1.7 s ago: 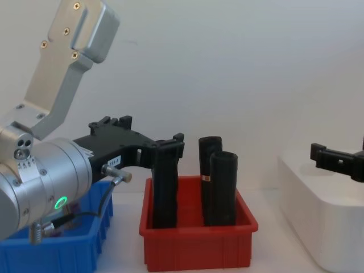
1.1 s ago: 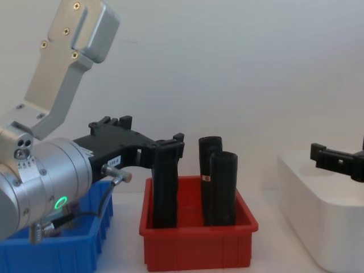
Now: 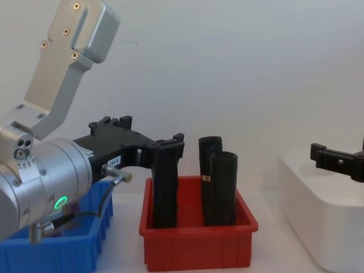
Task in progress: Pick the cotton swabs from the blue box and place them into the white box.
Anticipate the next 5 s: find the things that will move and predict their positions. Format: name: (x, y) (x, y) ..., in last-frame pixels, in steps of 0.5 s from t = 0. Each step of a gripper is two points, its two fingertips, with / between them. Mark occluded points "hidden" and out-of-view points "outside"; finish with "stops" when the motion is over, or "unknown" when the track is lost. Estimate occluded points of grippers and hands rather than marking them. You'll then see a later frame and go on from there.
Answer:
cotton swab jar with blue lid: (48, 227) (48, 227) (48, 227) (48, 227) (48, 227) (48, 227) (48, 227) (54, 224) (65, 209) (77, 181) (94, 156)
left gripper: (180, 142)/(127, 123) (167, 150)/(115, 133) (155, 158)/(104, 142) (122, 177)/(73, 164) (89, 196)/(43, 186) (72, 208)/(28, 199) (65, 208)/(30, 203) (69, 204)/(40, 201) (80, 189)/(52, 184) (92, 157)/(63, 151) (108, 128)/(80, 121)

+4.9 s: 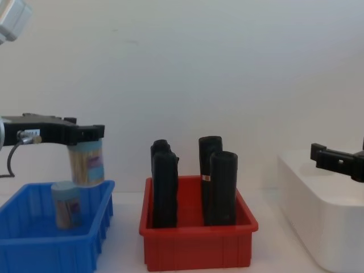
cotton swab jar with blue lid: (86, 159) (122, 145) (157, 131) (172, 126) (177, 124) (179, 123) stops
left gripper: (101, 131)/(72, 124) (136, 115)/(109, 109) (171, 100)/(146, 94) (187, 93)/(161, 89) (192, 91)/(166, 87) stops
right gripper: (315, 152)/(363, 143) (315, 152)/(363, 143) (315, 152)/(363, 143) (303, 154)/(355, 143) (259, 161)/(309, 144) (198, 170)/(245, 144) (169, 167)/(218, 138) (167, 158)/(217, 131) (164, 149)/(216, 125) (167, 143)/(212, 122) (167, 140)/(206, 123)

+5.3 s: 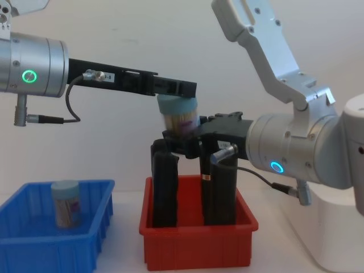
cotton swab jar with blue lid: (180, 122) (185, 120) (190, 119) (231, 120) (294, 133) (338, 157) hidden hidden hidden hidden hidden
left gripper: (193, 90)/(167, 86) (196, 91)/(159, 85) (199, 91)/(151, 84) (199, 92)/(149, 84) (199, 92)/(149, 84) (199, 92)/(149, 84) (199, 92)/(149, 84) (199, 92)/(149, 84) (199, 93)/(150, 86) (198, 103)/(154, 93) (196, 115)/(154, 103)
right gripper: (167, 139)/(202, 123) (171, 138)/(207, 123) (176, 137)/(212, 122) (216, 139)/(253, 124) (277, 150)/(315, 138) (321, 172)/(356, 160) (333, 178)/(363, 168) (336, 171)/(363, 164) (337, 165)/(363, 159) (334, 158)/(363, 152) (326, 154)/(363, 146)

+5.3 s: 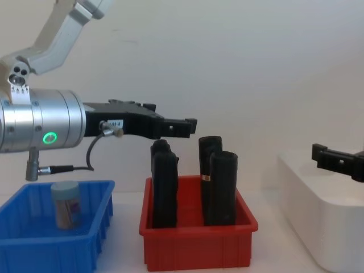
black cylindrical roll: (223, 196) (223, 196) (223, 196) (223, 196) (223, 196) (223, 196) (223, 196) (223, 196) (223, 196) (221, 196) (216, 189)
left gripper: (193, 126)/(150, 110) (188, 135)/(141, 117) (182, 140)/(132, 121) (180, 142)/(127, 123) stops
right gripper: (316, 152)/(363, 144) (315, 152)/(363, 143) (315, 152)/(363, 143) (315, 152)/(363, 143) (312, 152)/(362, 143) (292, 158)/(341, 147) (258, 166)/(301, 153) (223, 171)/(263, 156) (202, 175)/(239, 160) (197, 177)/(230, 164) (198, 166)/(227, 158)

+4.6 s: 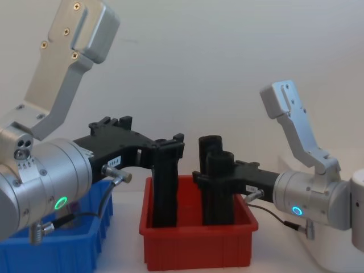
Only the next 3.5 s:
black cylindrical roll: (220, 196) (216, 188) (232, 154) (256, 125) (303, 123) (339, 171) hidden hidden
right gripper: (196, 177)/(229, 165) (198, 164)/(226, 156) (217, 127)/(246, 121) (242, 95)/(273, 90) (287, 82)/(320, 77) (312, 84)/(350, 78) (321, 85)/(363, 78) (320, 85)/(363, 78)

